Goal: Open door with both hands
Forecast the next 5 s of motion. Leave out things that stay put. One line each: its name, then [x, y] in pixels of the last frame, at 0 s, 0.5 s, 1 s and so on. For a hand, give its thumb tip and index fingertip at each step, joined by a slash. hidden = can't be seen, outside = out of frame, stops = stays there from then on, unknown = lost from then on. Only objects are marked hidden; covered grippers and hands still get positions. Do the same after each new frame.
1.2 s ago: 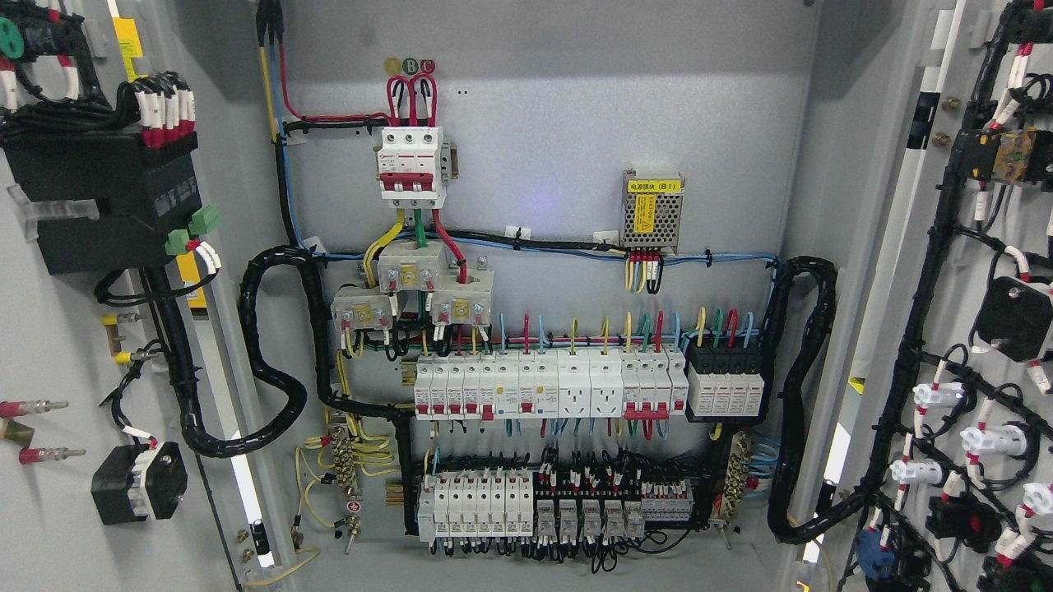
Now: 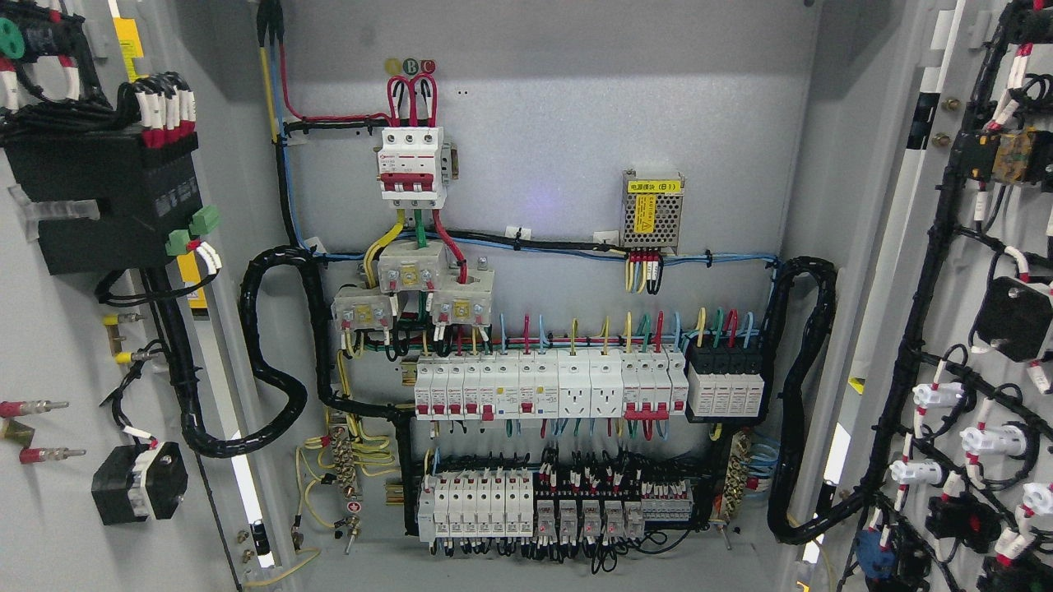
grey cabinet door with black meter: [99, 321] [99, 318] [99, 314] [99, 314] [99, 314] [97, 314] [89, 315] [82, 317] [79, 319] [75, 321] [70, 322]
right robot hand: outside outside outside outside [894, 590]/[912, 561] [920, 590]/[942, 532] [950, 590]/[971, 531] [990, 590]/[1008, 536] outside outside outside

